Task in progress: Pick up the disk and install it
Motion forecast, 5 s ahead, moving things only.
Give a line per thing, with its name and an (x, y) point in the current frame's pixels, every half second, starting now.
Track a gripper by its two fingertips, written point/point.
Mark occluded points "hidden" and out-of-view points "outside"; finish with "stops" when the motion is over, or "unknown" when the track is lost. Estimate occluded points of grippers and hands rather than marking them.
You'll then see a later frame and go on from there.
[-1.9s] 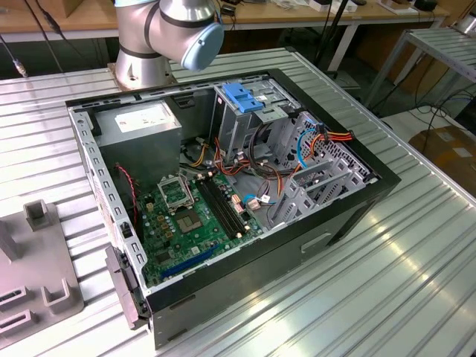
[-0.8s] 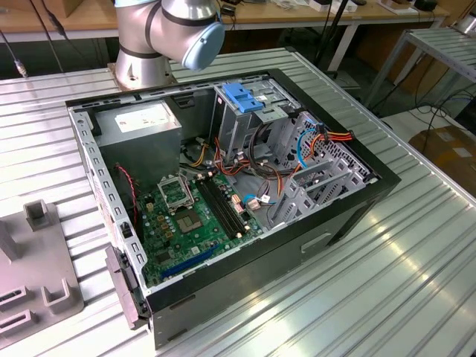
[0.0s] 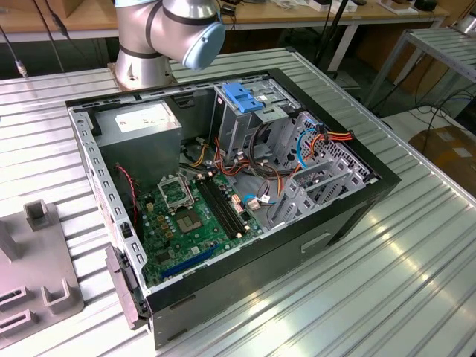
hard disk in blue caddy: hidden (4, 104) (8, 93) (12, 80) (16, 69) (21, 64) (26, 61) (32, 59) (37, 58) (43, 57) (51, 55)
gripper: outside outside outside outside outside outside outside outside outside outside (7, 15)/(11, 28)

